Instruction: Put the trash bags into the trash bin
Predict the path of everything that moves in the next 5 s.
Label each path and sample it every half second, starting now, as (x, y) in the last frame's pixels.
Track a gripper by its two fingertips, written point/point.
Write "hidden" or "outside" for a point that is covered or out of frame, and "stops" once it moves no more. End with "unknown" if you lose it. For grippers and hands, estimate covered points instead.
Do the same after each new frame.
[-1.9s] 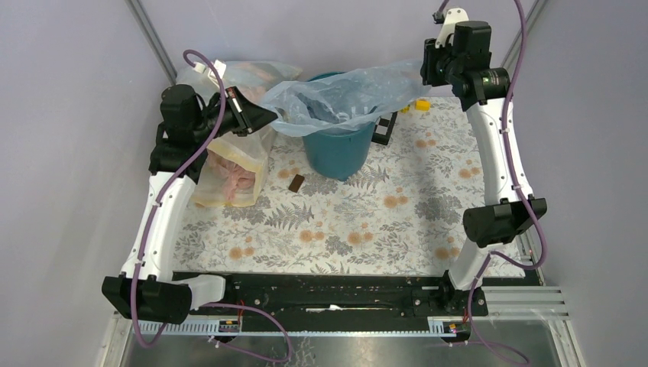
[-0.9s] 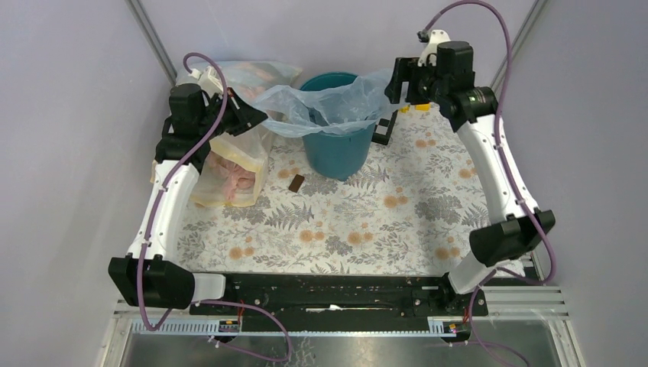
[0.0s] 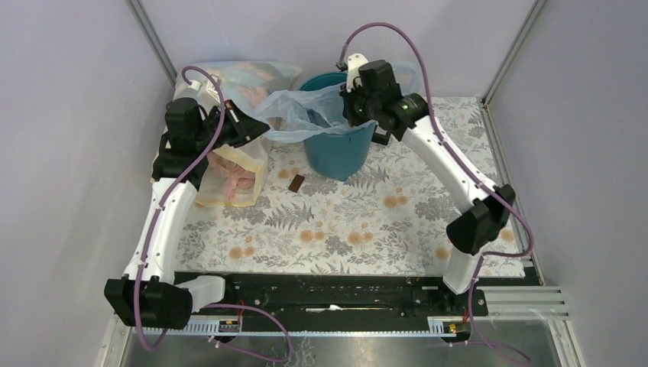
translucent blue trash bag: (330, 107) (329, 107) (331, 107) (328, 109) (329, 110) (334, 113) (332, 119) (335, 115) (334, 114) (341, 117) (351, 135)
teal trash bin: (337, 126) (337, 126) (337, 126) (337, 126) (337, 126) (337, 126) (337, 126) (337, 126) (337, 126) (345, 128) (356, 141)
robot's left gripper: (268, 125)/(268, 125) (270, 127)/(270, 127) (271, 129)/(271, 129) (271, 134)/(271, 134) (272, 140)/(272, 140) (274, 150)/(274, 150) (272, 153)/(272, 153) (279, 129)/(279, 129) (288, 120)/(288, 120) (306, 123)/(306, 123) (320, 135)/(320, 135)
robot's right gripper: (345, 114)/(345, 114) (348, 98)/(348, 98) (346, 91)/(366, 82) (370, 92)/(398, 89) (381, 105)/(397, 106) (397, 113)/(397, 113) (391, 129)/(393, 129) (386, 124)/(405, 123) (369, 98)/(395, 96) (367, 114)/(382, 115) (379, 139)/(394, 142)

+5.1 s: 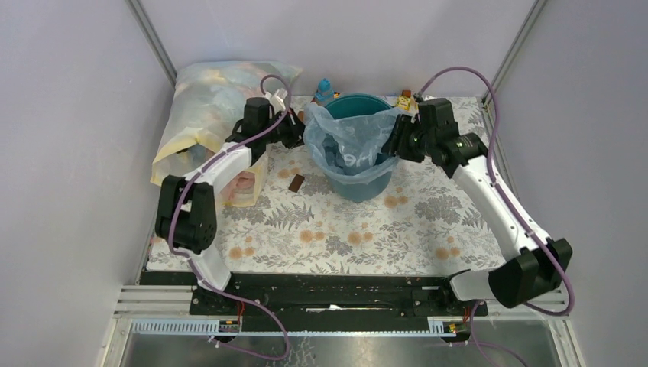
robot's left gripper: (320, 137)/(320, 137) (324, 134)/(324, 134) (308, 140)/(308, 139) (300, 139)/(301, 139) (292, 144)/(292, 144) stops
robot's right gripper: (381, 150)/(395, 153) (376, 163)/(404, 166) (395, 148)/(427, 147) (393, 122)/(416, 118) (356, 130)/(369, 113) (348, 126)/(352, 117) (356, 108)/(356, 108) (349, 119)/(359, 102) (349, 130)/(355, 114) (357, 107)/(357, 107) (366, 86)/(366, 86)

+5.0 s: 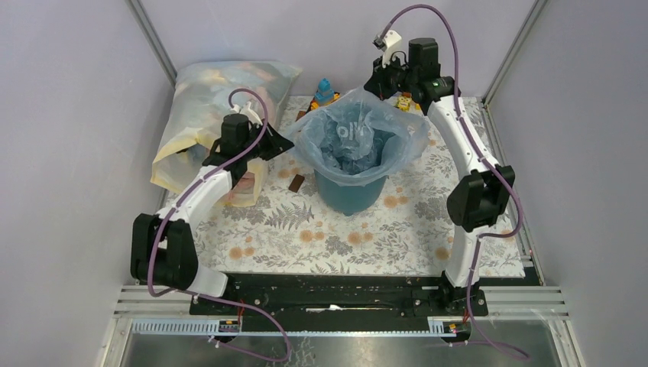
robot's left gripper: (292, 143)/(292, 143) (298, 152)/(298, 152) (297, 152)/(297, 152) (297, 156)/(297, 156) (297, 156)/(297, 156) (301, 163)/(301, 163) (306, 172)/(306, 172) stops
robot's right gripper: (366, 87)/(366, 87) (368, 103)/(368, 103) (391, 83)/(411, 83) (406, 123)/(424, 130) (412, 160)/(423, 167) (407, 178)/(407, 178) (395, 183)/(401, 188) (433, 141)/(434, 141) (368, 128)/(368, 128) (350, 166)/(350, 166) (349, 189)/(349, 189)

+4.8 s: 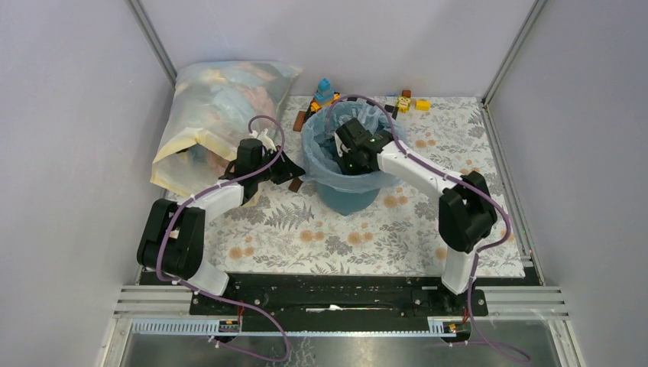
translucent blue trash bag: (354, 146) (357, 145) (356, 144) (356, 144) (356, 144) (354, 144) (351, 144) (370, 142) (379, 139) (361, 134) (352, 133)
teal trash bin: (350, 157) (350, 157) (349, 156) (349, 156) (349, 156) (349, 156) (349, 155) (364, 151) (372, 147) (355, 145) (348, 145)
robot's left gripper: (304, 171)/(304, 171) (305, 172)/(305, 172) (307, 173)/(307, 173) (307, 173)/(307, 173) (304, 174)/(306, 173) (293, 164)/(302, 161) (285, 169)/(296, 165) (279, 169)/(291, 165) (276, 169)/(288, 164) stops
robot's right gripper: (351, 185)/(351, 185) (348, 197)/(348, 197) (344, 198)/(344, 198) (345, 191)/(345, 191) (341, 160)/(341, 159) (326, 153)/(346, 136) (317, 179)/(332, 161) (329, 172)/(333, 168) (341, 166)/(343, 164) (319, 162)/(322, 158) (316, 161)/(338, 137)

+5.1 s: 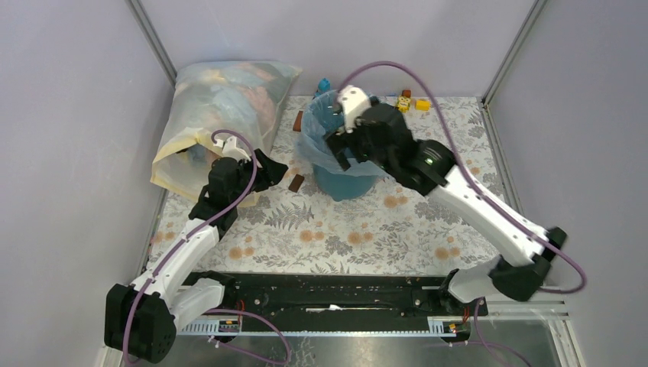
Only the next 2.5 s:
robot's left gripper: (273, 170)/(286, 166) (274, 173)/(287, 169) (274, 176)/(288, 172) (255, 176)/(279, 171) (250, 176)/(276, 175) (233, 176)/(260, 175)
robot's right gripper: (336, 148)/(365, 125) (434, 160)/(467, 167) (431, 191)/(459, 196) (423, 184)/(450, 187) (423, 177)/(450, 180) (423, 177)/(450, 180)

